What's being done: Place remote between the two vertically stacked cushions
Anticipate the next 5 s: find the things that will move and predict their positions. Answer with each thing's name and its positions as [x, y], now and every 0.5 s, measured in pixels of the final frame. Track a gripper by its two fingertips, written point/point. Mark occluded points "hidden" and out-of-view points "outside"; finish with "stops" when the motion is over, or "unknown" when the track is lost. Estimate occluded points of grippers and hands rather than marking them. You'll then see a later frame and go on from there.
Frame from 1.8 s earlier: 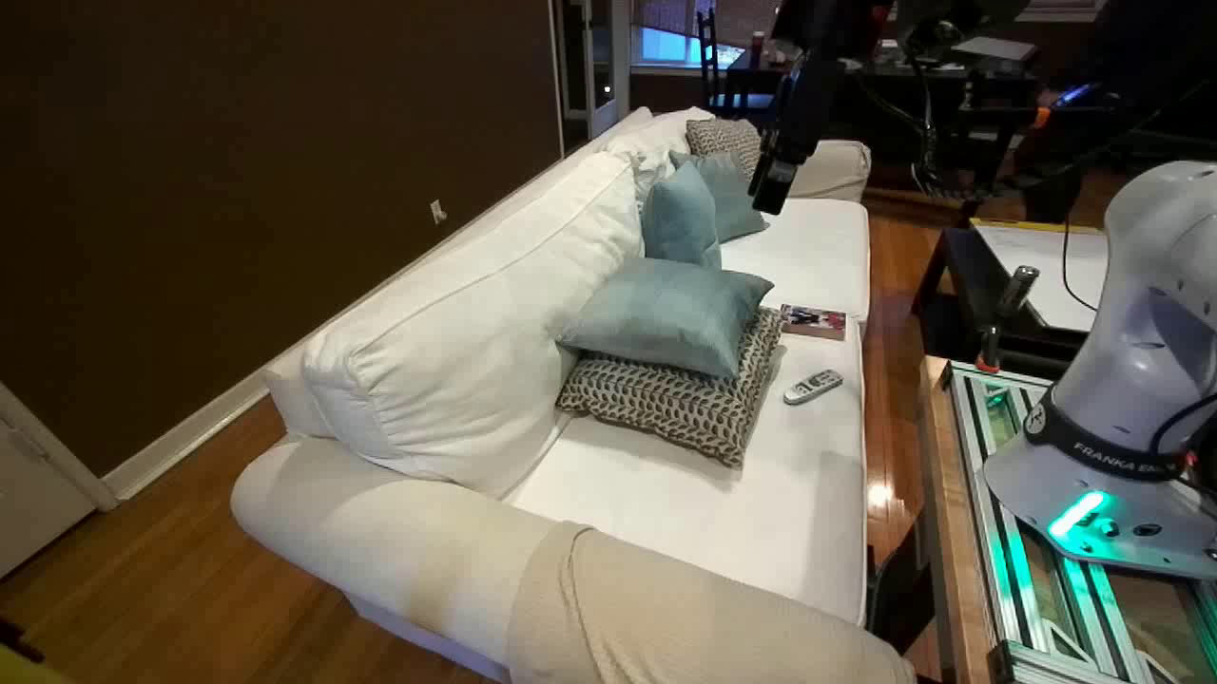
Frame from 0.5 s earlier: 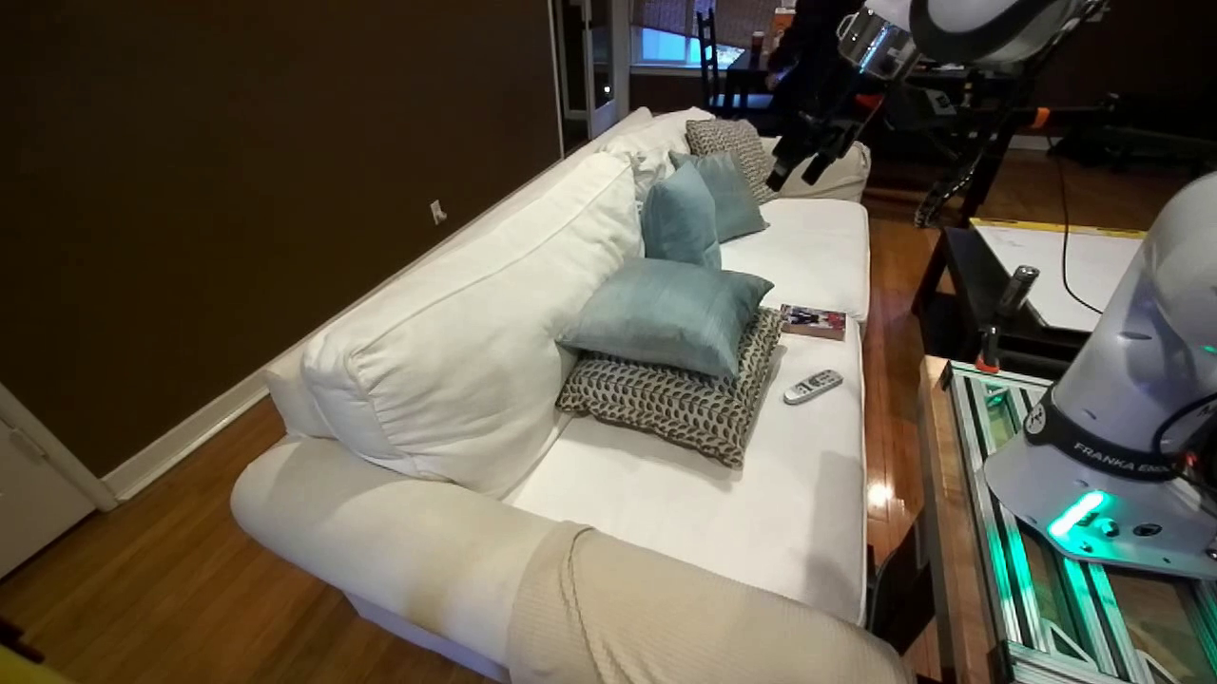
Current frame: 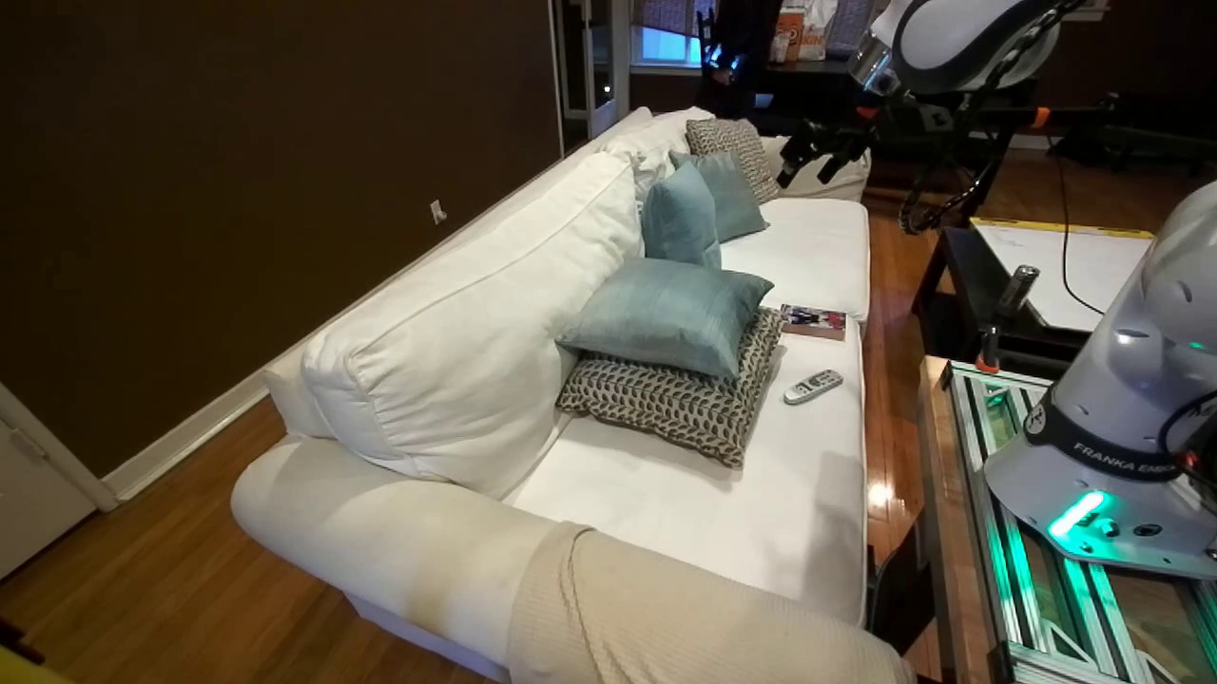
gripper: [820, 180]/[782, 185] [833, 197]/[792, 200] [859, 256]/[813, 251] [853, 276]/[808, 265] [859, 289]/[814, 278] [862, 337]/[819, 327] [857, 351]/[819, 339] [847, 367]/[812, 354] [833, 380]/[799, 367] [837, 380]/[803, 368] [830, 382]/[814, 376]

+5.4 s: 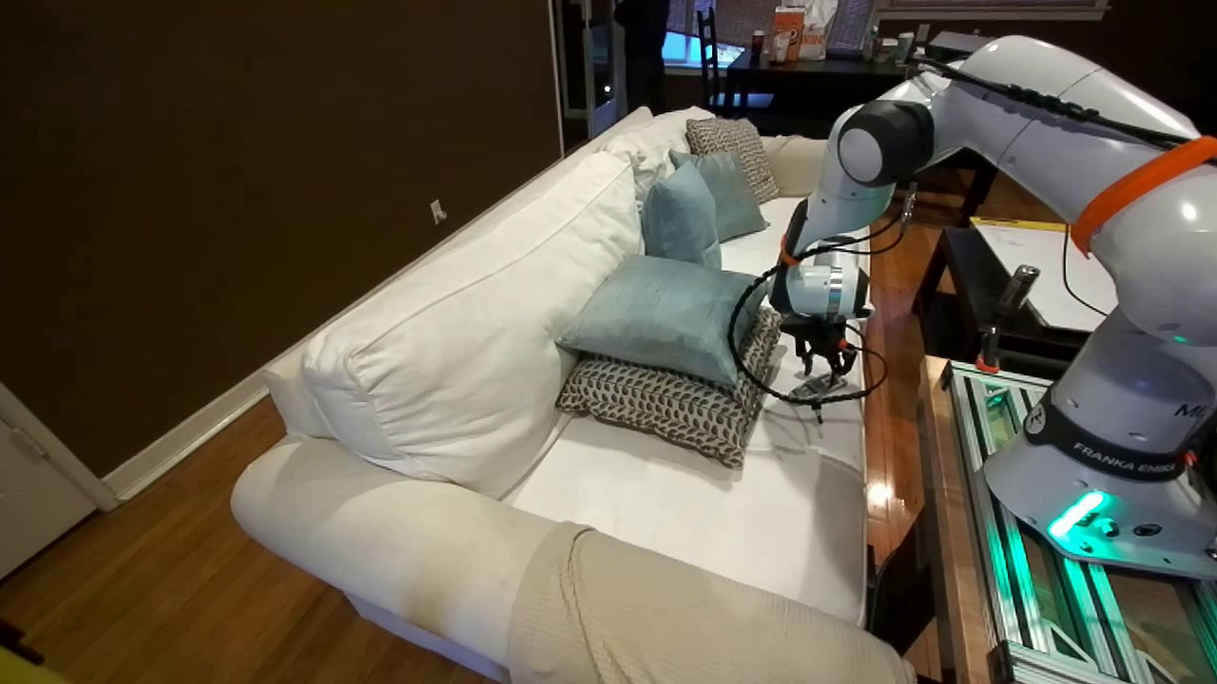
silver remote control: [812, 386] [812, 388] [812, 388] [819, 367] [818, 347] [803, 334] [787, 333] [773, 340] [762, 338] stops
gripper: [834, 382]/[810, 373] [841, 388]/[809, 376] [833, 388]/[814, 381] [836, 372]/[816, 365] [842, 355]/[821, 347] [819, 344]/[801, 336] [794, 342]/[781, 332] [788, 353]/[778, 343] [769, 344]/[761, 331] [759, 346]/[752, 332] [755, 343]/[743, 320]

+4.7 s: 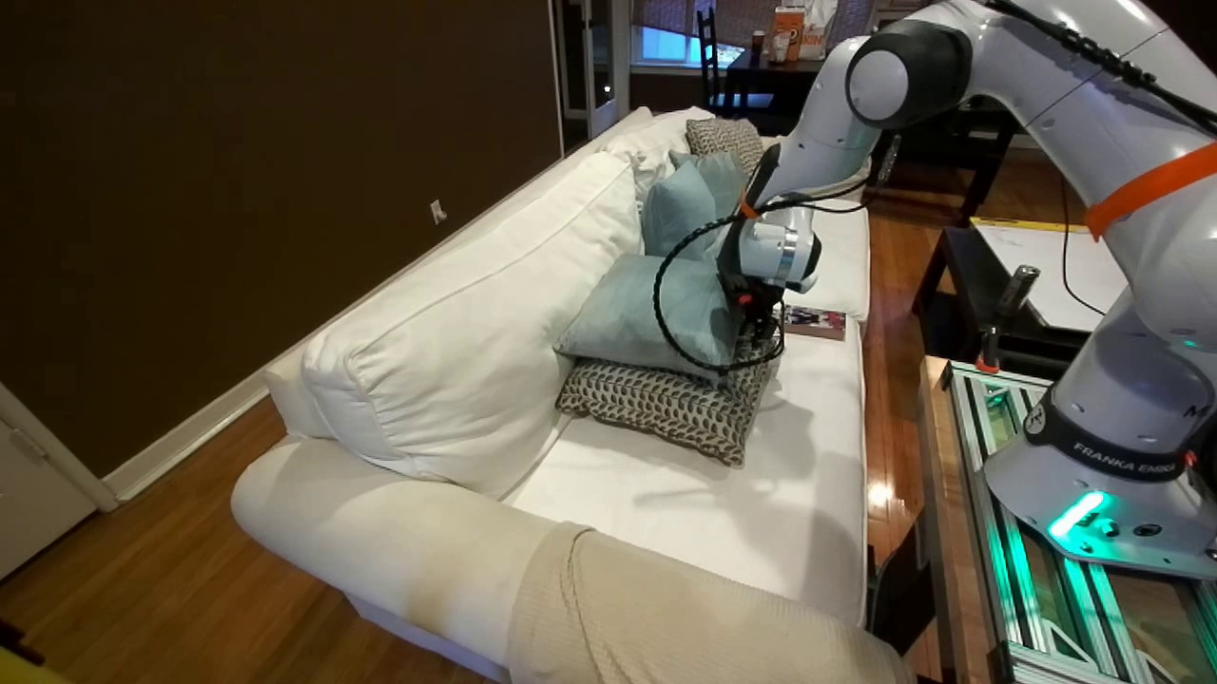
gripper: [756, 345]/[747, 328] [763, 345]/[749, 322] [787, 342]/[769, 320] [802, 324]/[777, 301] [807, 326]/[779, 303] [824, 333]/[796, 313] [806, 337]/[796, 329] [803, 339]/[803, 339] [793, 341]/[793, 341] [789, 343]/[789, 343] [777, 341]/[776, 341]

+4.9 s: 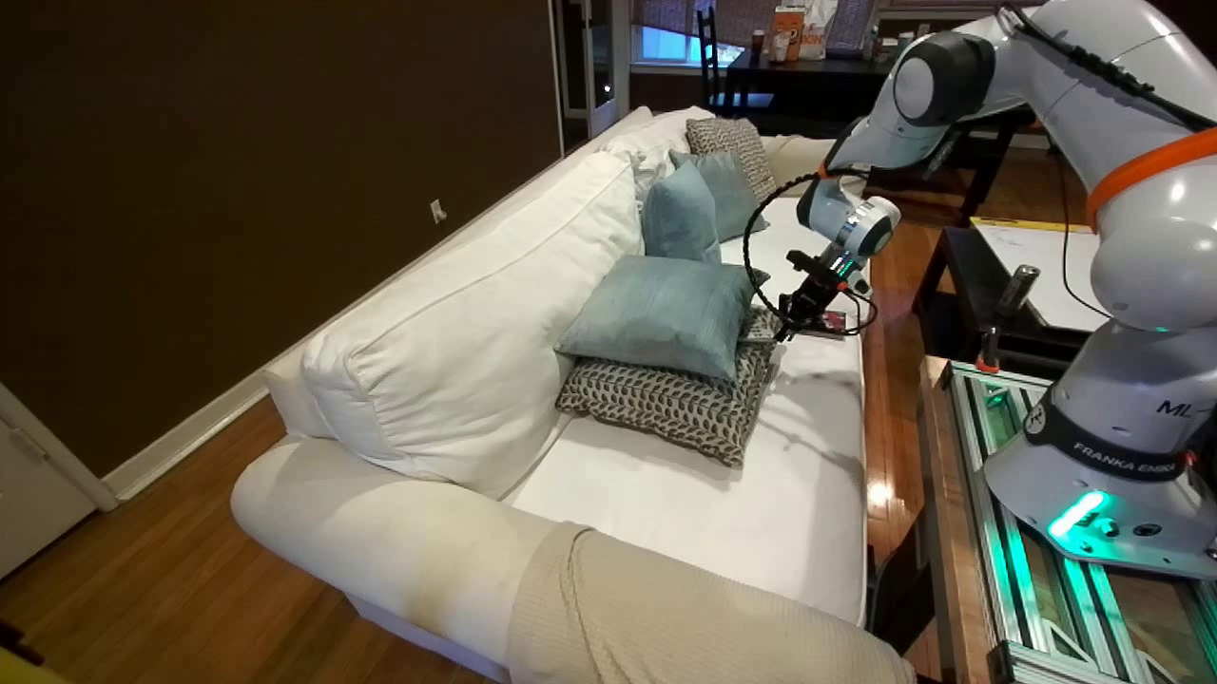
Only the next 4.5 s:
gripper: [780, 341]/[780, 341] [770, 343]/[770, 342] [768, 344]/[768, 343] [785, 343]/[770, 331] [808, 336]/[777, 316] [822, 319]/[784, 304] [827, 301]/[786, 294] [830, 284]/[790, 287] [827, 270]/[791, 277] [828, 260]/[793, 269]

